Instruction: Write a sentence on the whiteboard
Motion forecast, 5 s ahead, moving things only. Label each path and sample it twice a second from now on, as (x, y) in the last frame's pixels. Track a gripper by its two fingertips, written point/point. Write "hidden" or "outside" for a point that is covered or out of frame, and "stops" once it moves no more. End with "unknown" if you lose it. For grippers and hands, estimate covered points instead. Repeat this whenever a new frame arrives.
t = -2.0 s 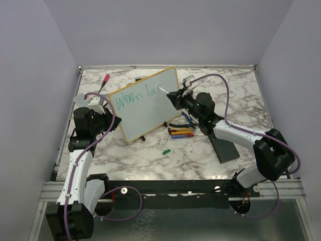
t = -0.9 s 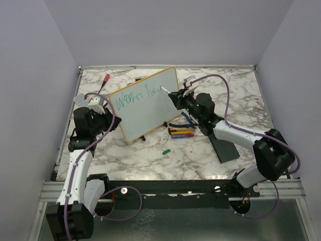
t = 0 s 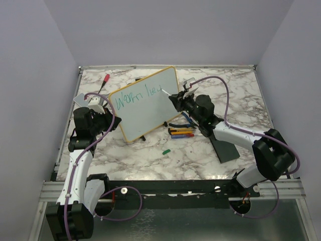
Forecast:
white marker pen: (170, 95) (172, 94) (171, 90) (170, 89) (170, 90) (171, 94) (171, 93) (171, 89) stops
robot's right gripper: (171, 95)/(172, 95) (173, 95)/(174, 95) (173, 91)/(174, 91) (170, 90)/(171, 90) (171, 89)/(172, 89) (172, 95)/(173, 95) (172, 94)/(173, 94) (172, 89)/(173, 89) stops

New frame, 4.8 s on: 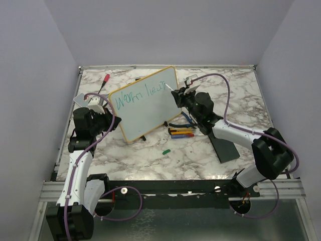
white marker pen: (173, 90) (176, 87) (175, 87) (173, 86) (174, 90) (176, 92) (178, 87) (179, 84) (179, 85) (178, 86) (178, 89)
robot's right gripper: (173, 91)/(174, 90) (176, 88)/(177, 88) (176, 87)/(177, 87) (174, 86)/(175, 86) (175, 92)/(175, 92) (177, 94)/(178, 94) (179, 88)/(180, 88) (180, 85)/(181, 84) (179, 85)/(180, 85) (177, 88)/(178, 87) (179, 90)/(180, 90)

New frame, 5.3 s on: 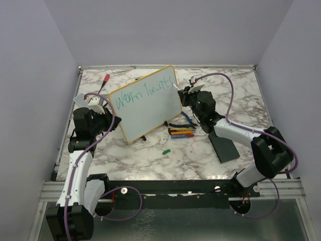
white marker pen: (179, 90) (179, 93) (181, 98) (173, 96) (169, 93) (168, 93) (167, 93) (167, 92) (170, 91) (175, 89) (170, 99)
robot's right gripper: (180, 91)/(180, 90) (178, 94)/(179, 93) (181, 99)/(182, 98) (173, 96)/(173, 95) (169, 95)/(170, 95) (167, 95)/(168, 95) (167, 94)/(168, 94) (169, 93)/(170, 92) (169, 91)/(170, 91) (175, 90)/(176, 90) (178, 96)/(179, 96)

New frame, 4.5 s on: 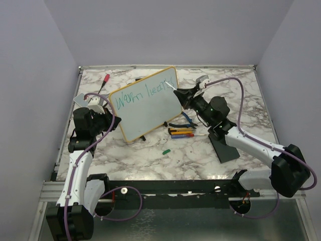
white marker pen: (175, 89) (170, 99) (165, 108) (150, 121) (144, 121) (140, 121) (138, 125) (142, 126) (144, 121) (144, 122) (144, 125)
robot's right gripper: (175, 90)/(176, 90) (178, 96)/(179, 96) (169, 107)/(170, 107) (150, 122)/(151, 121) (144, 123)/(145, 122) (141, 121)/(141, 120) (139, 124)/(140, 124) (143, 126)/(143, 126) (145, 122)/(146, 121) (143, 121)/(144, 121) (145, 125)/(146, 125)

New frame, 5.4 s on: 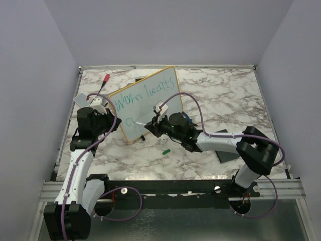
white marker pen: (145, 125) (143, 118) (142, 120) (142, 121) (142, 118) (145, 118) stops
robot's right gripper: (146, 124)/(147, 124) (144, 118)/(145, 118) (143, 120)/(144, 119) (143, 121)/(143, 120) (142, 119)/(143, 119) (146, 118)/(147, 117) (148, 118)/(149, 118) (147, 119)/(147, 118) (148, 122)/(149, 121) (148, 122)/(149, 121) (146, 116)/(147, 116)

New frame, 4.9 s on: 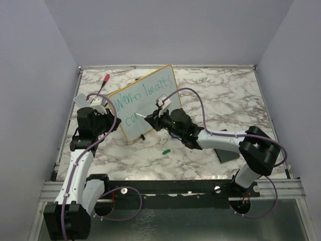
white marker pen: (145, 117) (146, 117) (149, 119) (151, 117) (151, 113) (150, 116) (152, 122) (150, 116) (151, 114) (152, 115) (152, 116)
robot's right gripper: (146, 117)/(147, 116) (148, 116)/(149, 116) (150, 120)/(151, 120) (153, 119)/(154, 119) (151, 114)/(152, 113) (151, 115)/(152, 115) (153, 121)/(154, 121) (151, 116)/(151, 115) (152, 114)/(153, 113) (152, 115)/(153, 114) (154, 118)/(155, 117)

